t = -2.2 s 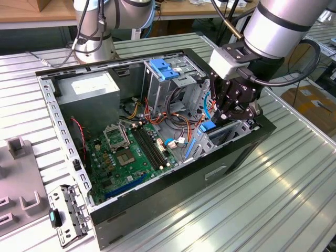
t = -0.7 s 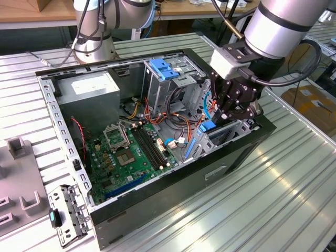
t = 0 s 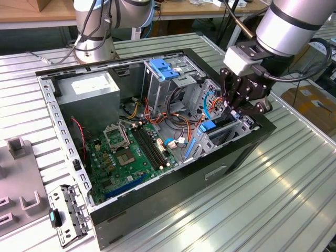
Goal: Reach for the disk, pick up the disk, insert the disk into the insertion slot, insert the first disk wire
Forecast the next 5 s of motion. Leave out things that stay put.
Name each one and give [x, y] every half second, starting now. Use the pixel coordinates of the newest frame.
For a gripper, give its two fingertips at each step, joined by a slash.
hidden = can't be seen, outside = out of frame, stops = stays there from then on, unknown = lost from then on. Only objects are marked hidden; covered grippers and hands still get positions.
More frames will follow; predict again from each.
gripper: [226, 116]/[226, 116] [228, 115]/[228, 115] [229, 113]/[229, 113] [233, 110]/[234, 111] [237, 108]/[237, 109] [238, 107]/[238, 108] [239, 106]/[239, 106] [241, 103]/[241, 104] [242, 103]/[242, 103] [243, 102]/[243, 102] [244, 101]/[245, 101]

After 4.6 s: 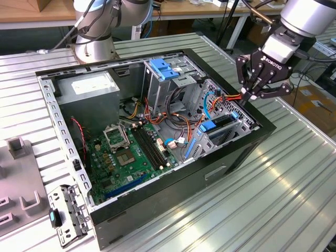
gripper: [243, 102]/[243, 102] [244, 101]/[245, 101] [244, 101]/[245, 101] [245, 100]/[245, 100] [245, 100]/[246, 100] [246, 98]/[246, 98] [246, 96]/[246, 96] [246, 93]/[246, 94] stops

